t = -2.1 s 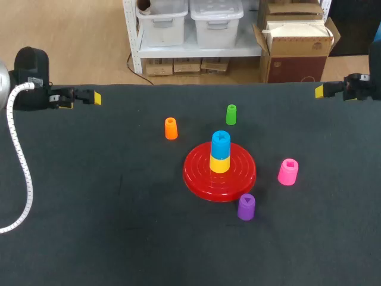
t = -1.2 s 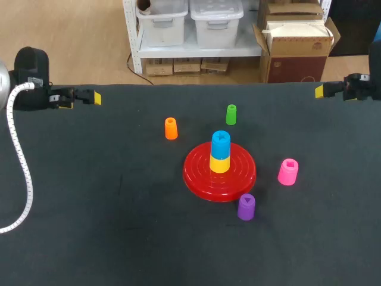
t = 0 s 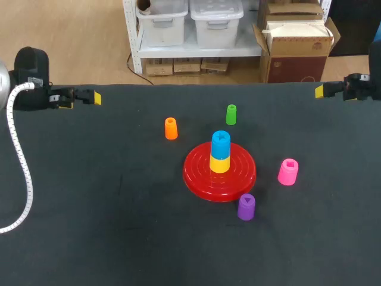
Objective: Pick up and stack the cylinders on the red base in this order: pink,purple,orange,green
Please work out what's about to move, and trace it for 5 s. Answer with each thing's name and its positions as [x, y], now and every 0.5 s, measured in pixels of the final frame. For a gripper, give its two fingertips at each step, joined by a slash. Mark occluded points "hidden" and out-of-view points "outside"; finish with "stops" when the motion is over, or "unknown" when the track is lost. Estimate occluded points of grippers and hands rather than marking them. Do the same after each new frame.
robot's left gripper: [71, 106]/[98, 103] [85, 101]/[111, 107] [96, 103]/[112, 126] [105, 105]/[105, 138] [109, 101]/[109, 134] stops
robot's right gripper: [318, 94]/[344, 97] [318, 94]/[344, 97] [318, 94]/[344, 97] [318, 94]/[344, 97] [318, 94]/[344, 97] [318, 94]/[344, 97] [318, 94]/[344, 97] [290, 116]/[317, 112] [275, 144]/[302, 130] [277, 166]/[307, 153] [276, 162]/[308, 152]

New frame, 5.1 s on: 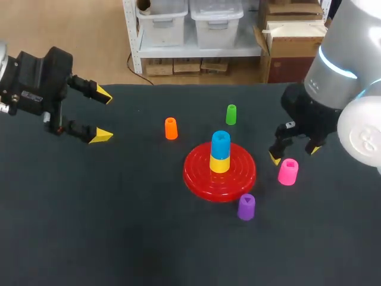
pink cylinder: [288, 172] [288, 172] [288, 172] [288, 172] [288, 168] [288, 163] [263, 142] [236, 123] [228, 124] [221, 124] [220, 128]
robot's right gripper: [276, 162]/[308, 152] [281, 166]/[312, 155] [275, 170]/[308, 158] [279, 171]/[303, 163] [282, 172]/[299, 167] [285, 166]/[299, 162] [261, 129]/[273, 121] [233, 123]/[243, 114] [221, 125]/[230, 116] [218, 125]/[226, 115] [222, 128]/[230, 118]

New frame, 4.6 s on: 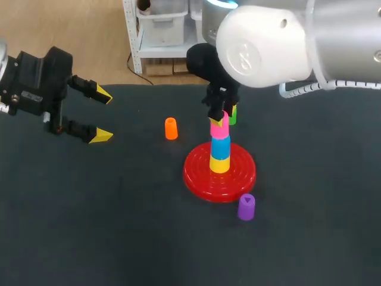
robot's right gripper: [219, 125]/[227, 116] [221, 128]/[230, 119] [220, 134]/[229, 125] [217, 129]/[232, 115] [225, 121]/[243, 93] [236, 157]/[258, 128] [239, 157]/[261, 129] [243, 165]/[263, 137] [240, 203]/[256, 173] [239, 208]/[253, 180] [241, 210]/[254, 187]

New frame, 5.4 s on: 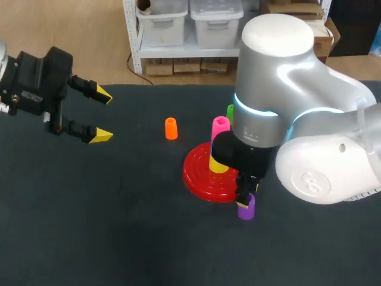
purple cylinder: [246, 207] [243, 187] [237, 132] [228, 113] [224, 113] stops
robot's right gripper: [244, 204]/[251, 191] [241, 186]/[247, 177] [241, 117]/[247, 106] [225, 110]/[229, 99] [222, 112]/[226, 102] [219, 114]/[223, 104] [216, 115]/[220, 105] [198, 114]/[206, 85] [180, 122]/[188, 96] [168, 133]/[176, 109] [168, 133]/[176, 110]

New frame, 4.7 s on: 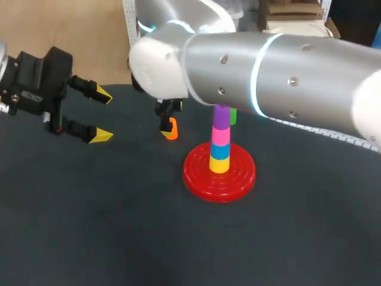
orange cylinder: [171, 129] [171, 129] [171, 129] [170, 115] [169, 102] [190, 70] [216, 86] [217, 88] [221, 92] [226, 96] [225, 98]
robot's right gripper: [169, 134]/[177, 111] [167, 132]/[176, 110] [167, 130]/[175, 112] [171, 128]/[175, 119] [169, 99]/[173, 92] [190, 65]/[195, 58] [215, 81]/[220, 74] [223, 87]/[229, 79] [221, 84]/[227, 77] [232, 96]/[235, 87] [228, 92]/[231, 84]

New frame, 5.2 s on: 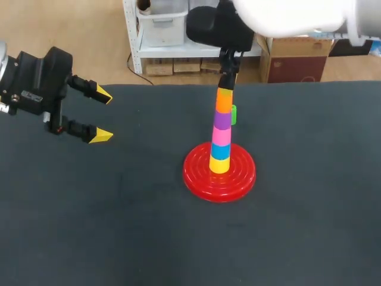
robot's right gripper: [226, 95]/[229, 87] [221, 95]/[224, 85] [247, 74]/[263, 46] [248, 83]/[268, 63] [229, 112]/[248, 95] [227, 113]/[246, 97] [227, 113]/[244, 98] [226, 111]/[238, 100] [226, 110]/[236, 101] [227, 112]/[237, 103] [227, 106]/[232, 102]

